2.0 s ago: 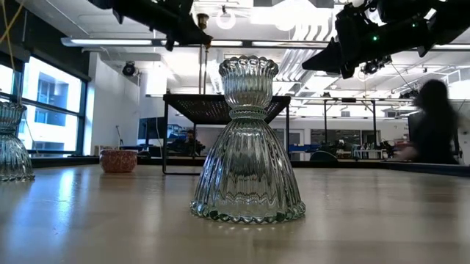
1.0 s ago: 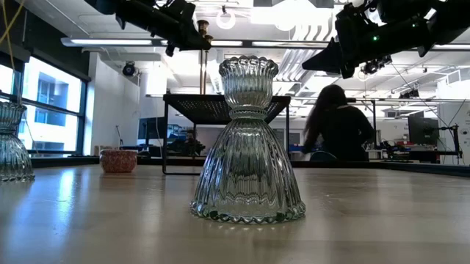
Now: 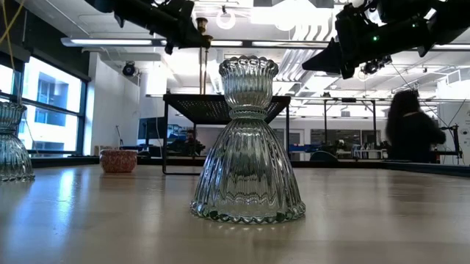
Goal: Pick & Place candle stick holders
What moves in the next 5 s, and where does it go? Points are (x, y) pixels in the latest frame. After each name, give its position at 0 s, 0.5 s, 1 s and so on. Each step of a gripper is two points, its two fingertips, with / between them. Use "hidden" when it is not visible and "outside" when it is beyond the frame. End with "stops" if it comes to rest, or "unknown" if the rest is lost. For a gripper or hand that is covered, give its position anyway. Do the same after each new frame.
ribbed clear glass candle holder: (7, 142) (7, 142) (7, 142) (7, 142) (7, 142) (7, 142) (7, 142) (7, 142) (15, 139) (54, 121) (92, 103)
robot's left gripper: (209, 44)/(210, 44) (209, 46)/(209, 45) (207, 49)/(210, 46) (197, 47)/(201, 41) (159, 62)/(161, 59) (149, 92)/(149, 92) (103, 75)/(101, 74) (14, 87)/outside (16, 105)/outside (16, 121)/outside (25, 110)/(14, 106)

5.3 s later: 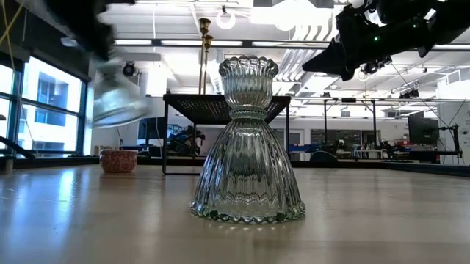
ribbed clear glass candle holder: (115, 92) (183, 121) (235, 144) (230, 147) stops
black perforated metal shelf: (226, 131) (226, 131) (226, 131) (226, 131) (226, 131) (226, 131) (226, 131) (226, 131) (226, 131) (218, 130) (215, 130)
robot's left gripper: (119, 73)/(113, 63) (212, 90)/(209, 84) (228, 125)/(226, 123) (228, 125)/(225, 122) (228, 124)/(224, 119) (184, 43)/(181, 40) (155, 48)/(155, 47) (150, 86)/(150, 85) (149, 90)/(149, 90) stops
robot's right gripper: (302, 67)/(302, 67) (301, 66)/(301, 66) (301, 67)/(301, 67) (301, 67)/(301, 67) (302, 68)/(302, 68) (304, 74)/(304, 74) (316, 74)/(316, 74) (284, 95)/(287, 105) (237, 108)/(255, 125) (219, 119)/(237, 130) (218, 119)/(234, 128)

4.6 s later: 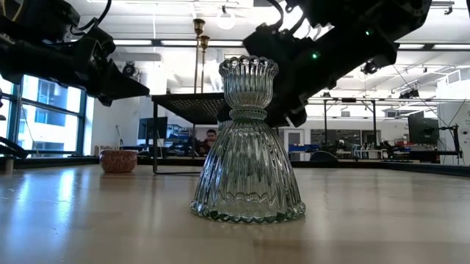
robot's right gripper: (217, 117)/(234, 128) (219, 119)/(233, 128) (229, 131)/(241, 141) (246, 97)/(254, 107) (226, 92)/(239, 103) (217, 119)/(227, 121) (215, 119)/(222, 121) (222, 116)/(227, 119) (231, 117)/(237, 121) (226, 120)/(234, 128) (228, 116)/(232, 120)

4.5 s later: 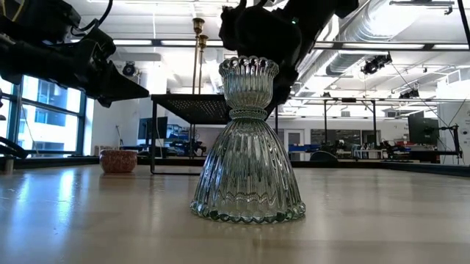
ribbed clear glass candle holder: hidden hidden hidden (236, 75) hidden (236, 80) (234, 81) (232, 81) (229, 81) (230, 81) hidden
robot's right gripper: (226, 120)/(234, 128) (228, 116)/(232, 120) (219, 11)/(225, 24) (229, 62)/(236, 67) (224, 73)/(231, 78) (222, 80)/(229, 84) (221, 81)/(228, 85) (216, 84)/(224, 88) (213, 81)/(221, 85) (219, 61)/(226, 65) (243, 83)/(243, 84)

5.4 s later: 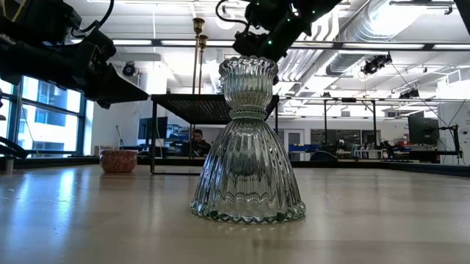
robot's left gripper: (147, 96)/(147, 96) (147, 96)/(147, 96) (147, 96)/(147, 96) (147, 96)/(147, 96) (146, 99)/(146, 99) (141, 113)/(141, 113) (114, 115)/(114, 114) (111, 144)/(121, 138) (117, 149)/(127, 148) (121, 156)/(130, 158) (121, 158)/(127, 158)
robot's right gripper: (234, 92)/(234, 92) (228, 91)/(228, 91) (236, 97)/(236, 97) (230, 97)/(230, 97) (237, 83)/(237, 83) (249, 76)/(249, 76) (282, 63)/(282, 63) (285, 66)/(285, 66) stops

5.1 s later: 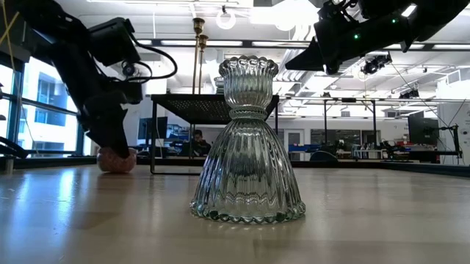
pink patterned candle holder: (117, 160) (90, 145) (136, 117) (205, 138) hidden hidden hidden hidden hidden hidden hidden
robot's left gripper: (119, 158)/(125, 157) (101, 148)/(94, 136) (143, 120)/(140, 101) (206, 138)/(217, 134) (230, 158)/(247, 156) (228, 163)/(247, 162) (232, 163)/(249, 160) (231, 162)/(249, 160) (220, 114)/(224, 111) (178, 98)/(176, 96) (139, 82)/(138, 82)
robot's right gripper: (285, 66)/(285, 66) (285, 66)/(285, 66) (284, 66)/(284, 66) (283, 66)/(283, 66) (284, 68)/(284, 68) (284, 66)/(284, 66) (284, 67)/(284, 67) (284, 67)/(284, 67) (285, 68)/(285, 68) (287, 56)/(287, 56) (301, 60)/(301, 60)

